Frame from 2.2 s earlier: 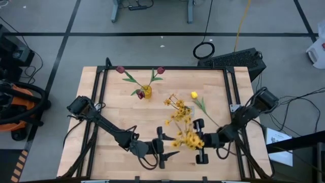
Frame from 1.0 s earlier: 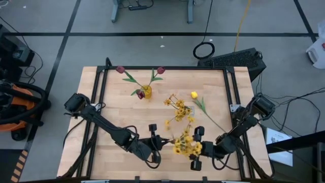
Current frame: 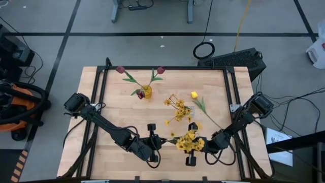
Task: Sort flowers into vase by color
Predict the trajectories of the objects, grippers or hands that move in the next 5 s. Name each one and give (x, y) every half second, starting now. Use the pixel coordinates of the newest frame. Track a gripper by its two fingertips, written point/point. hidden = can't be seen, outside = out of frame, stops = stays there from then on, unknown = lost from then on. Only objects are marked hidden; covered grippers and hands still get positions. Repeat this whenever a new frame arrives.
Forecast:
yellow daisy bunch: (187, 142) (200, 130) (214, 118) (219, 107) (214, 100) (208, 95) (203, 96) (197, 98) (195, 99) (192, 100) (192, 100)
robot's left gripper: (167, 139)/(167, 140) (166, 138)/(167, 142) (164, 139)/(166, 147) stops
robot's right gripper: (174, 143)/(174, 138) (178, 135)/(178, 135) (202, 121)/(202, 121) (209, 107)/(209, 107) (206, 96)/(206, 96) (198, 98)/(198, 97) (195, 100)/(196, 100) (191, 101)/(191, 101) (189, 104)/(189, 103) (189, 109)/(192, 104) (197, 111)/(200, 104)

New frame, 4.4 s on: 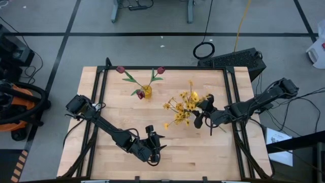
yellow tulip: (205, 109) (205, 109) (205, 109) (204, 109) (204, 110) (204, 110) (205, 102) (206, 93) (208, 83) (206, 87) (189, 107)
robot's left gripper: (165, 137)/(166, 145) (165, 137)/(166, 145) (165, 137)/(166, 145) (164, 139)/(165, 147) (164, 139)/(165, 147) (164, 139)/(165, 147) (164, 139)/(165, 147) (164, 139)/(165, 147) (164, 139)/(165, 148) (171, 138)/(172, 147) (175, 140)/(176, 150)
robot's right gripper: (188, 108)/(190, 104) (195, 110)/(198, 103) (206, 118)/(210, 112) (211, 122)/(215, 117) (210, 120)/(213, 116) (209, 118)/(210, 118) (210, 113)/(210, 113) (209, 108)/(209, 108) (210, 97)/(210, 97) (209, 100)/(209, 100) (196, 121)/(196, 121)

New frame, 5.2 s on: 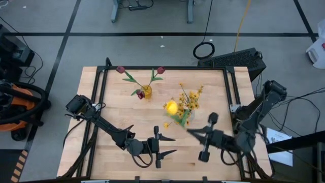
yellow tulip: (179, 117) (170, 147) (162, 144) (160, 139) (165, 143) (171, 142) (176, 140) (175, 144) (195, 135) (207, 114) (209, 103)
robot's left gripper: (176, 140)/(176, 150) (176, 144)/(176, 154) (175, 144)/(176, 154) (176, 146)/(176, 146) (173, 139)/(173, 139) (166, 138)/(166, 138) (166, 140)/(166, 140) (166, 140)/(166, 141) (164, 139)/(165, 148) (164, 137)/(165, 146) (165, 134)/(167, 143)
robot's right gripper: (188, 128)/(188, 128) (172, 151)/(172, 151) (167, 149)/(167, 149) (167, 145)/(167, 145) (167, 142)/(168, 140) (168, 150)/(170, 140) (165, 149)/(167, 140) (166, 145)/(166, 144) (179, 140)/(179, 140) (200, 117)/(200, 117) (202, 111)/(202, 111)

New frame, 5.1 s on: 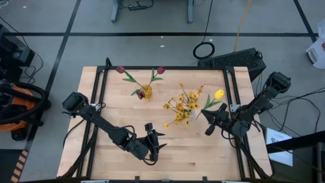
yellow tulip: (209, 103) (208, 101) (206, 98) (207, 97) (208, 96) (207, 98) (204, 100) (202, 108) (201, 113) (204, 117) (201, 118)
robot's left gripper: (165, 134)/(167, 143) (161, 139)/(163, 148) (160, 139)/(162, 148) (160, 139)/(162, 148) (161, 139)/(162, 148) (161, 139)/(162, 148) (161, 139)/(162, 148) (160, 139)/(162, 148) (161, 140)/(162, 148) (158, 137)/(159, 146) (149, 131)/(150, 134)
robot's right gripper: (202, 111)/(202, 110) (200, 107)/(200, 107) (198, 104)/(198, 104) (199, 106)/(199, 106) (198, 103)/(198, 103) (196, 105)/(196, 105) (195, 107)/(195, 107) (193, 110)/(194, 108) (192, 116)/(194, 111) (197, 128)/(198, 121) (203, 126)/(203, 125)

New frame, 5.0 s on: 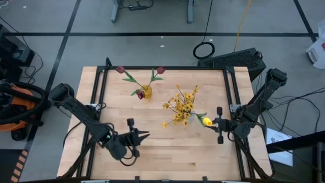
robot's left gripper: (149, 131)/(150, 134) (148, 133)/(148, 133) (142, 125)/(142, 125) (138, 119)/(138, 119) (136, 117)/(136, 118) (134, 115)/(134, 115) (134, 115)/(134, 115) (132, 114)/(132, 114) (130, 110)/(130, 110) (127, 110)/(127, 110) (127, 110)/(127, 111)
robot's right gripper: (203, 126)/(203, 125) (203, 128)/(203, 128) (201, 127)/(201, 126) (198, 122)/(198, 122) (198, 121)/(198, 121) (199, 119)/(199, 119) (202, 116)/(202, 116) (205, 119)/(205, 119) (205, 115)/(205, 115) stops

